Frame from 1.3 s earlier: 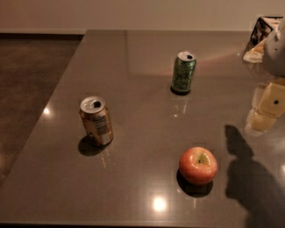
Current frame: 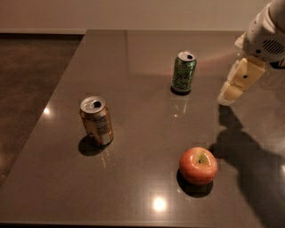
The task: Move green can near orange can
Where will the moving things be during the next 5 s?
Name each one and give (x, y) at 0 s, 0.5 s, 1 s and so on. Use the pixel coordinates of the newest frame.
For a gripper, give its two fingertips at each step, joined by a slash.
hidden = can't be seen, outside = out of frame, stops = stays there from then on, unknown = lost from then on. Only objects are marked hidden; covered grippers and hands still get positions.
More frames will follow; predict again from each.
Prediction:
green can: (183, 73) (183, 73) (183, 73) (183, 73) (183, 73) (181, 71) (174, 71) (164, 74) (152, 84) (146, 89) (141, 94)
robot gripper: (224, 102)/(232, 76) (207, 90)/(226, 65) (191, 77)/(221, 55) (183, 76)/(208, 56) (175, 74)/(194, 57) (173, 72)/(184, 59) (167, 73)/(175, 60) (157, 78)/(165, 64) (146, 89)/(152, 74) (140, 95)/(146, 79) (136, 100)/(140, 83)

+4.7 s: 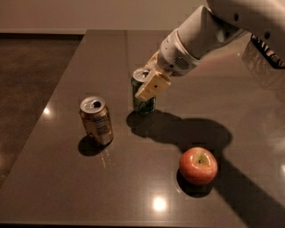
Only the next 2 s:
green can: (143, 91) (140, 96) (136, 100) (131, 104) (126, 107)
robot gripper: (138, 97)/(143, 81) (135, 102)/(139, 85) (131, 106)/(134, 88) (127, 110)/(129, 90) (122, 114)/(124, 93)

